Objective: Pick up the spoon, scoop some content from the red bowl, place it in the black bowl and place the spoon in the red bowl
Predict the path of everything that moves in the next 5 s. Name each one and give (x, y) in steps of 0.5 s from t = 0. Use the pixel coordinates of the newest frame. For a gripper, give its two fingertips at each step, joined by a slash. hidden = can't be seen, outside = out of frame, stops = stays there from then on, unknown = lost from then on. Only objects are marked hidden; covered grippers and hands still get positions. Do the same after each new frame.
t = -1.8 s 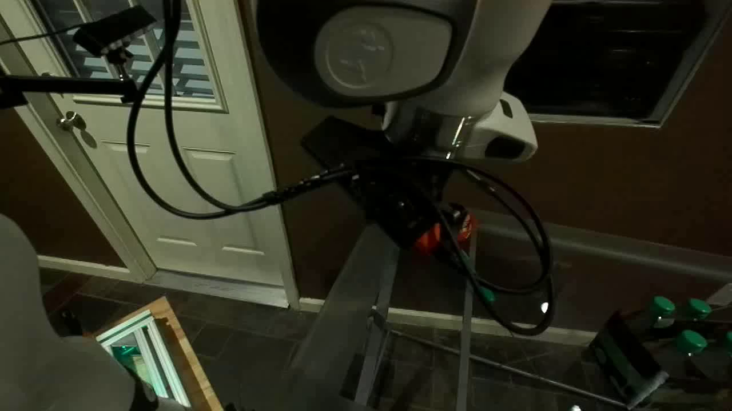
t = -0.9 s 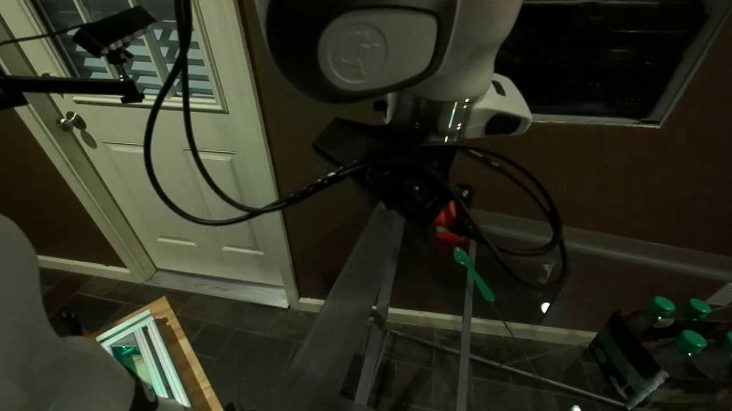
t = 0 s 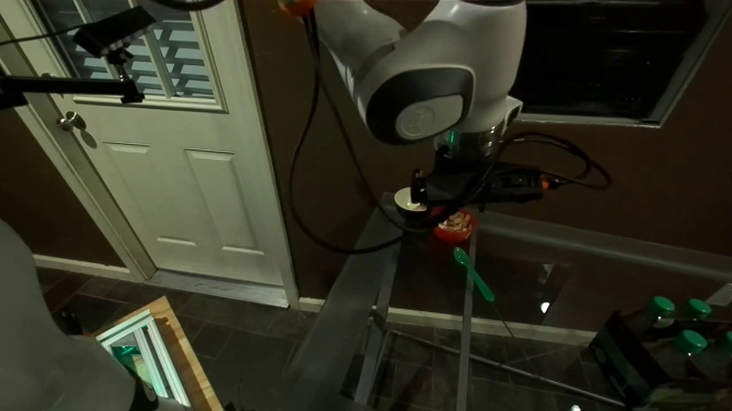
gripper: (479, 209)/(431, 212) (466, 195)/(423, 202) (467, 204)/(424, 209) (475, 234)/(434, 240) (486, 246)/(448, 256) (482, 254)/(447, 265) (480, 255)/(446, 265) (483, 258)/(450, 268) (481, 266)/(458, 274) (472, 270)/(465, 272) (474, 267)/(468, 269)

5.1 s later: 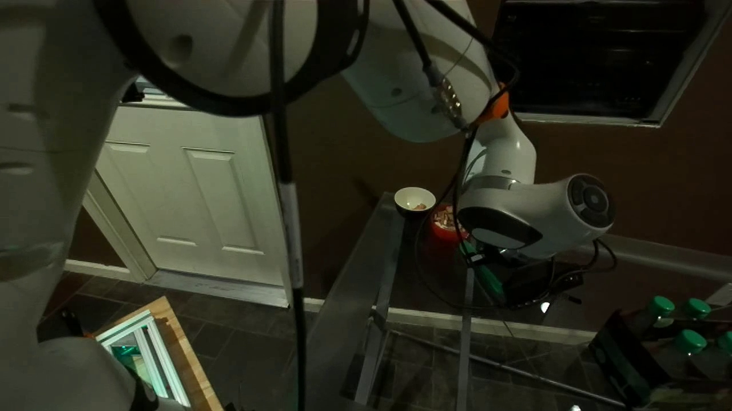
green plastic spoon: (482, 268) (492, 244) (483, 220) (479, 218) (475, 215) (472, 214) (474, 215) (472, 213) (470, 213) (467, 212) (464, 212)
gripper: (479, 263)/(473, 265) (488, 240)/(482, 243) (485, 220)/(480, 223) (481, 218)/(476, 221) (479, 217)/(475, 221) (479, 216)/(475, 219) (483, 215)/(478, 218) (479, 213)/(475, 216) (482, 215)/(478, 218) (476, 213)/(472, 216) (470, 215)/(466, 218)

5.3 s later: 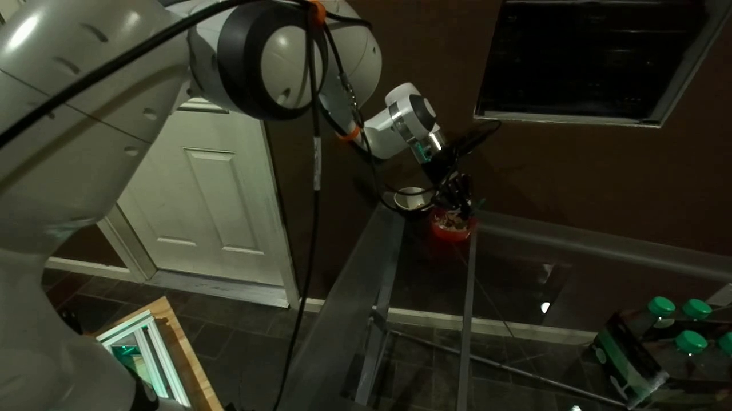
green plastic spoon: (462, 211) (468, 213) (472, 212) (476, 211) (478, 212) (479, 212) (479, 213) (479, 214) stops
gripper: (470, 214)/(466, 217) (476, 215)/(472, 219) (479, 213)/(476, 216) (482, 212)/(480, 216) (483, 211)/(481, 215) (482, 212)/(480, 216) (481, 213)/(479, 216) (482, 213)/(480, 217) (484, 213)/(482, 217) (474, 213)/(472, 217) (473, 214)/(471, 218)

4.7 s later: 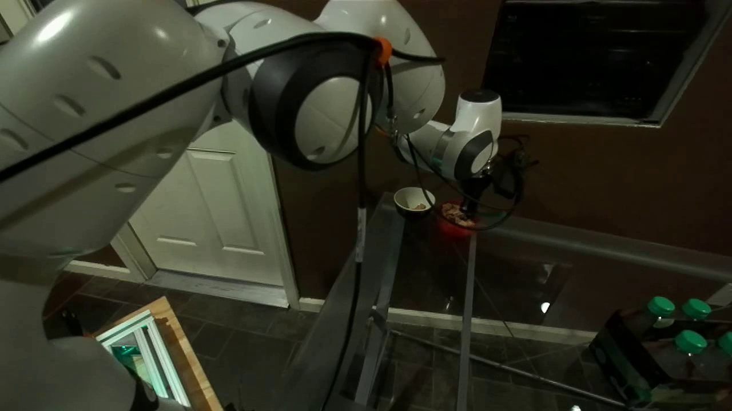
green plastic spoon: (480, 219) (480, 219) (480, 220) (481, 221) (482, 223) (482, 223) (483, 222) (486, 220) (486, 210) (468, 197) (456, 193)
gripper: (472, 213)/(470, 217) (473, 216)/(471, 219) (469, 216)/(467, 219) (469, 217)/(468, 221) (470, 218)/(469, 222) (471, 218)/(469, 222) (473, 219)/(471, 223) (478, 218)/(476, 222) (481, 208)/(479, 212) (465, 192)/(463, 196) (439, 191)/(438, 194)

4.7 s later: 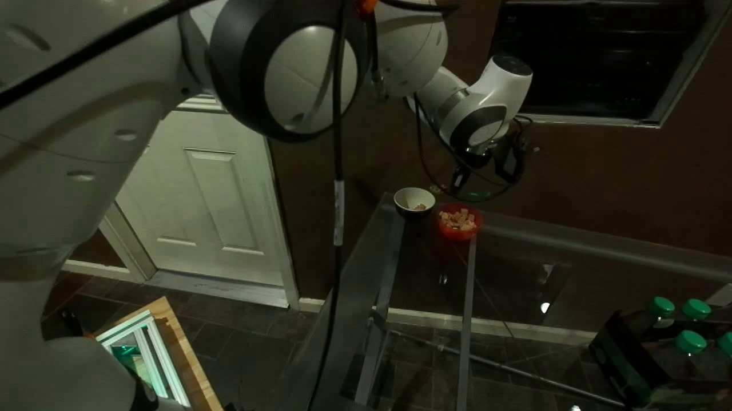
green plastic spoon: (460, 193) (455, 193) (449, 193) (444, 190) (438, 188) (434, 186) (442, 181) (460, 190) (468, 203) (470, 215) (469, 222)
gripper: (455, 190)/(454, 193) (436, 193)/(434, 196) (445, 194)/(443, 198) (441, 191)/(439, 194) (440, 186)/(438, 189) (434, 183)/(433, 186) (441, 179)/(439, 182) (462, 188)/(459, 191) (469, 206)/(465, 210) (472, 214)/(469, 217) (474, 216)/(470, 218)

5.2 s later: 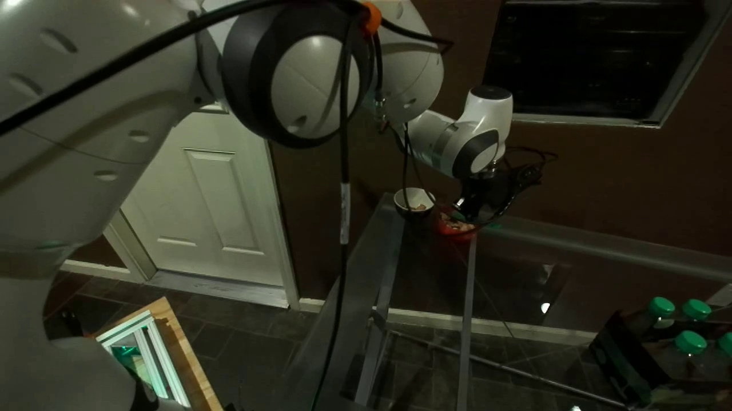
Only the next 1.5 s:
gripper: (473, 217)/(469, 219) (474, 216)/(466, 222) (483, 197)/(462, 211) (478, 192)/(447, 201)

